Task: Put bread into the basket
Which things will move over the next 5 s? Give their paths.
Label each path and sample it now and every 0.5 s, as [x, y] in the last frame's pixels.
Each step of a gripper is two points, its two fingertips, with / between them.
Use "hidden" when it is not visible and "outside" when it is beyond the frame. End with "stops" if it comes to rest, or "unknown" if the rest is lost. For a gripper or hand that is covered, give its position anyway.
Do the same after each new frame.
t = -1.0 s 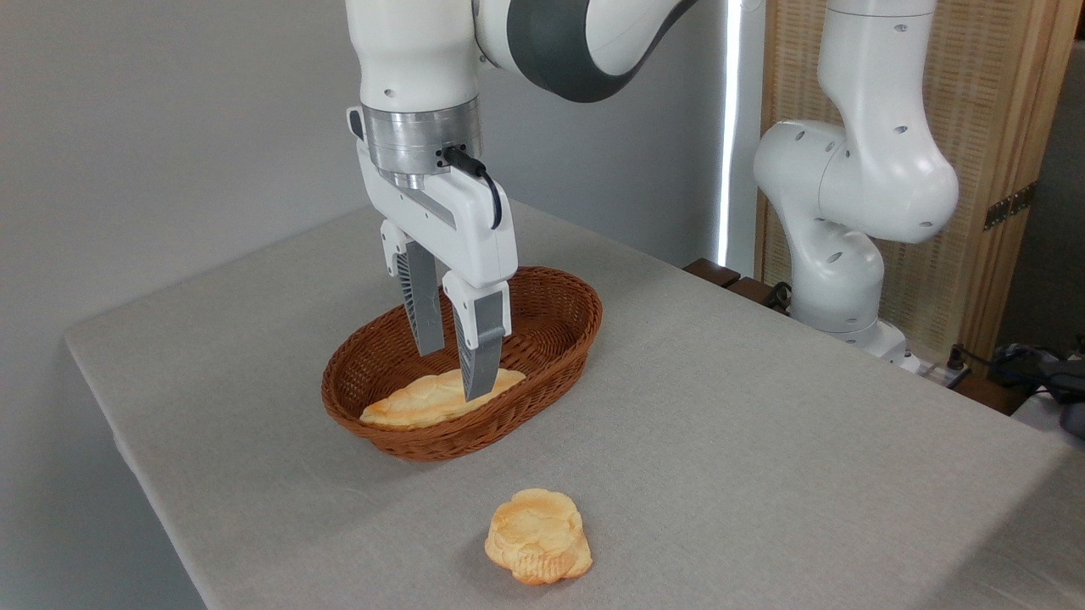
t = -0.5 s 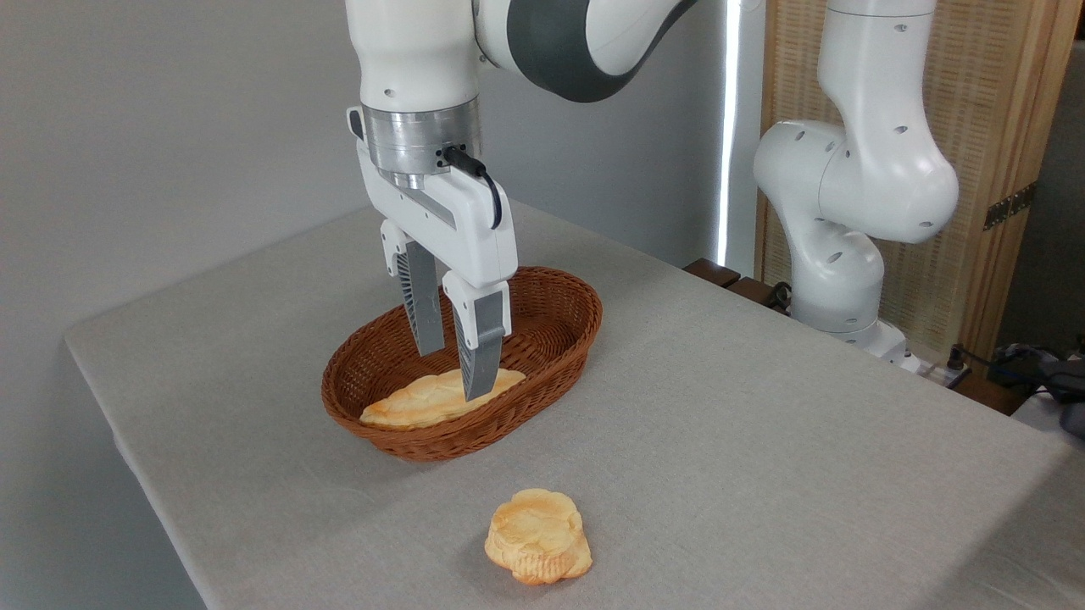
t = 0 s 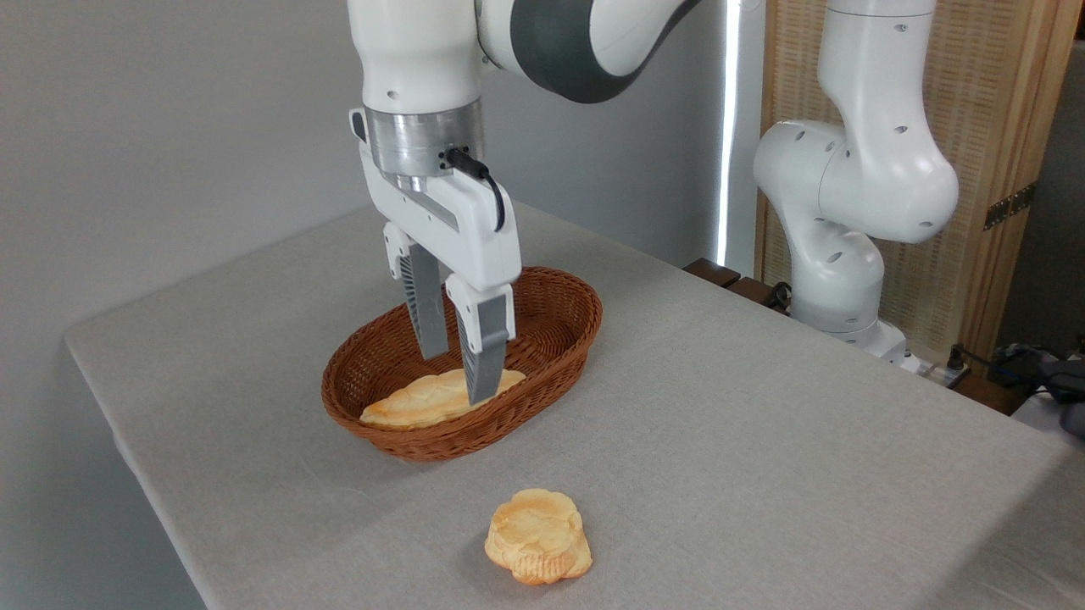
round golden bread: [537, 537] [537, 537] [537, 537] [537, 536] [536, 532] [531, 525] [534, 525] [492, 462] [449, 398] [426, 336] [431, 347]
robot gripper: [436, 356]/[480, 403] [492, 427]/[542, 485] [511, 478]/[563, 537] [514, 497]/[566, 555] [515, 507]/[565, 563] [519, 505]/[561, 561] [526, 512]/[553, 547] [483, 448]/[512, 484] [441, 385]/[471, 420] [418, 327]/[445, 355] [412, 298]/[444, 327]

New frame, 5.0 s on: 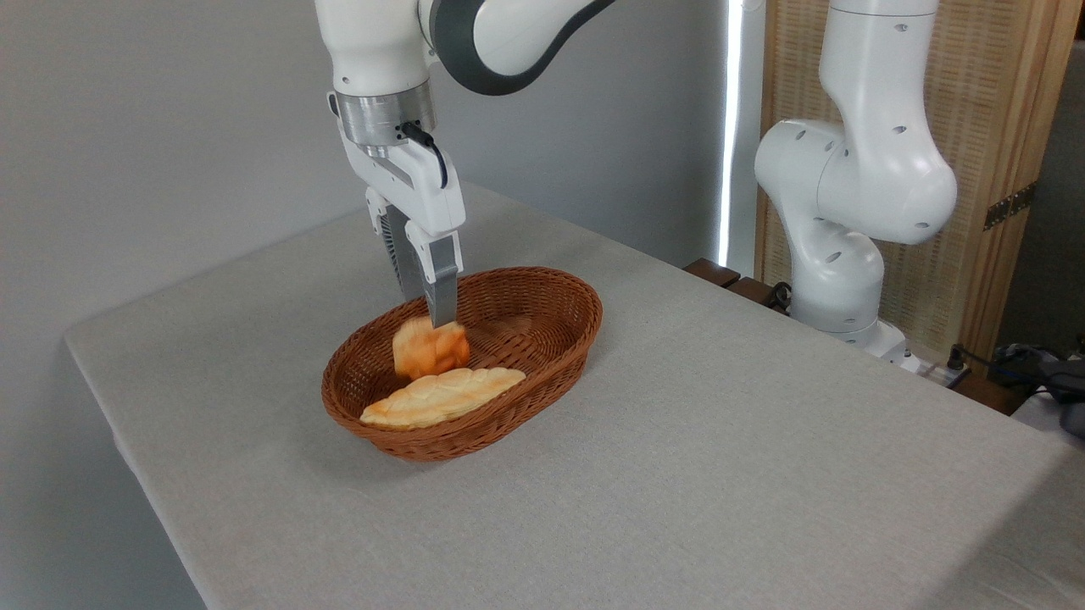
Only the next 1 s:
robot gripper: [412, 298]/[444, 327] [417, 315]/[451, 344] [434, 354]/[488, 395]

